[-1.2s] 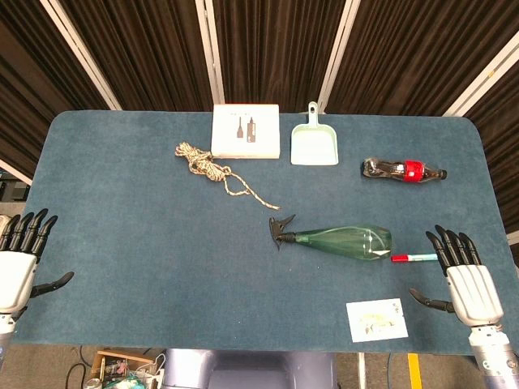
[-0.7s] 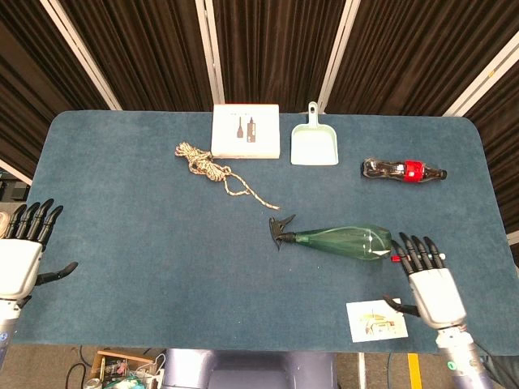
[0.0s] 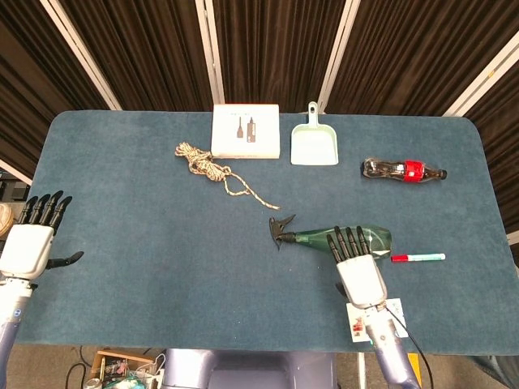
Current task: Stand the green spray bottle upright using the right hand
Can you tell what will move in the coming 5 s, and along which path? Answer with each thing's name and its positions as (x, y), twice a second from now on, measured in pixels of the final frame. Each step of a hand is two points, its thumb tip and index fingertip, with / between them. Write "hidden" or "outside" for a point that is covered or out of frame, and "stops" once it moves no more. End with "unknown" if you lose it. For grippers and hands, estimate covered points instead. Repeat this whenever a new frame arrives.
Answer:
green spray bottle: (339, 240) (339, 240) (341, 239) (338, 228) (322, 224) (309, 227) (313, 224) (319, 218) (320, 221) (323, 223) (324, 224)
left hand: (83, 253)/(71, 197) (71, 242)/(54, 188) (66, 238)/(47, 186) (67, 238)/(47, 185) (68, 239)/(48, 186) (68, 240)/(49, 187) stops
right hand: (337, 284)/(328, 235) (328, 256)/(316, 225) (323, 246)/(315, 208) (323, 242)/(317, 212) (312, 242)/(305, 212) (301, 243)/(298, 212) (302, 240)/(304, 208) (311, 233)/(315, 202) (312, 235)/(316, 206) (310, 243)/(323, 209) (320, 253)/(337, 208)

